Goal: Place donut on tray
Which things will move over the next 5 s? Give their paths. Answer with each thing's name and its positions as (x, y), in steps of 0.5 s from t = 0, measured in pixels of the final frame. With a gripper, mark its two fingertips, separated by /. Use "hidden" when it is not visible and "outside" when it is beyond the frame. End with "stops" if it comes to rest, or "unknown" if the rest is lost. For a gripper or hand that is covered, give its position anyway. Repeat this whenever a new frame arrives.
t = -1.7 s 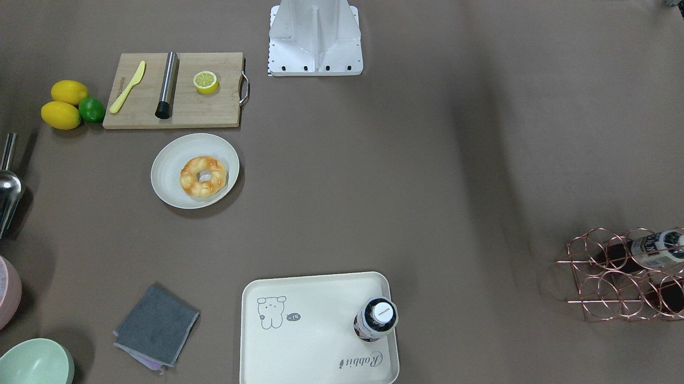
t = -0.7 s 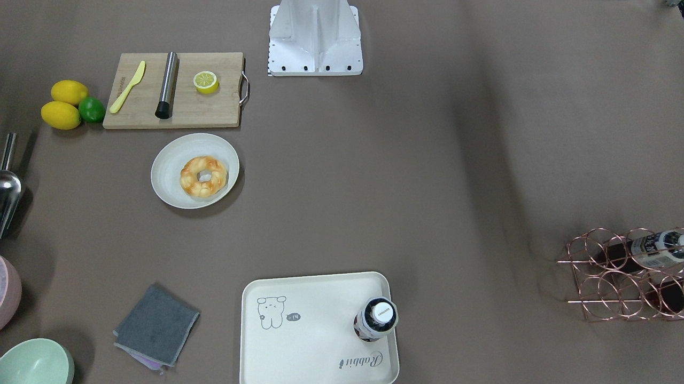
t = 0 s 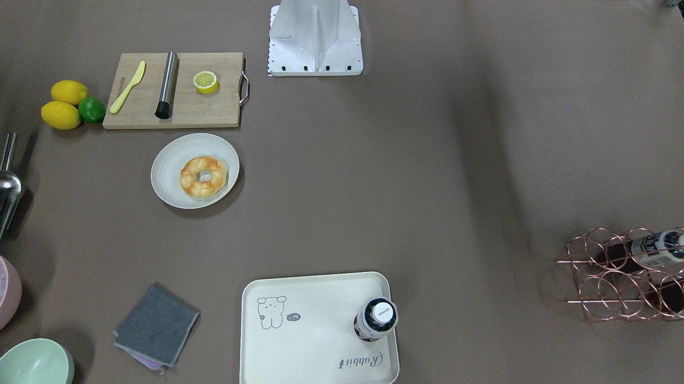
black robot gripper: outside outside outside outside outside outside outside outside (52, 153)/(61, 166) (85, 154)/(91, 168) (130, 157)/(132, 169)

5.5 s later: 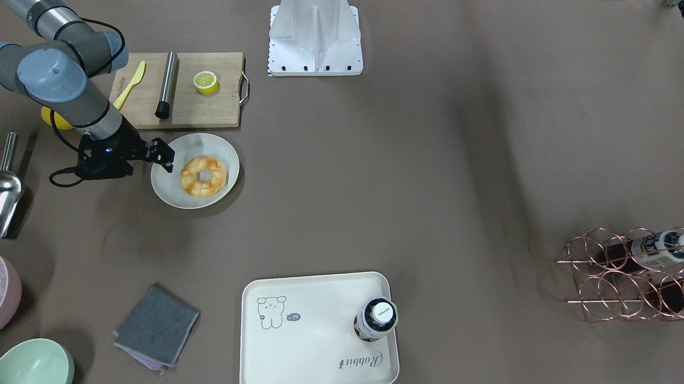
white round plate: (195, 171) (198, 171) (201, 171) (208, 174) (223, 185) (239, 195) (254, 228) (270, 272) (286, 316) (289, 322) (292, 329)
golden donut: (203, 177) (206, 177) (209, 177) (217, 181) (233, 193) (249, 204) (265, 238) (280, 282) (296, 326) (298, 331) (299, 335)
black robot gripper: (172, 159)/(171, 171) (170, 166)/(170, 175) (169, 173)/(169, 179) (172, 180)/(172, 183) (184, 186)/(184, 189) (196, 191)/(196, 194) (211, 219)/(211, 222) (228, 258)/(227, 261) (245, 297)/(244, 300) (253, 305)/(252, 305) (262, 314)/(261, 310)

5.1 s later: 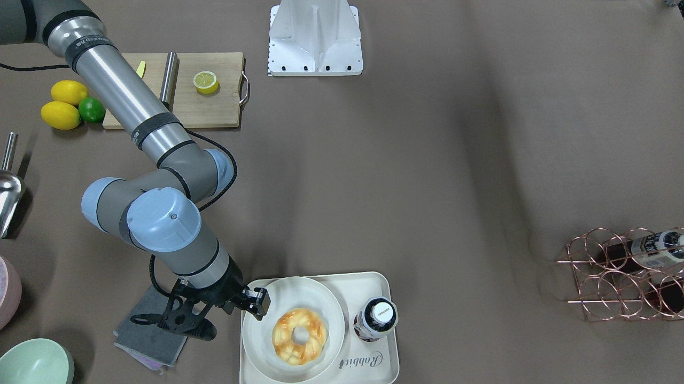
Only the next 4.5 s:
black robot gripper: (263, 315)/(262, 310) (233, 291)/(232, 291) (203, 267)/(203, 272) (126, 216)/(128, 226) outside outside outside outside outside outside

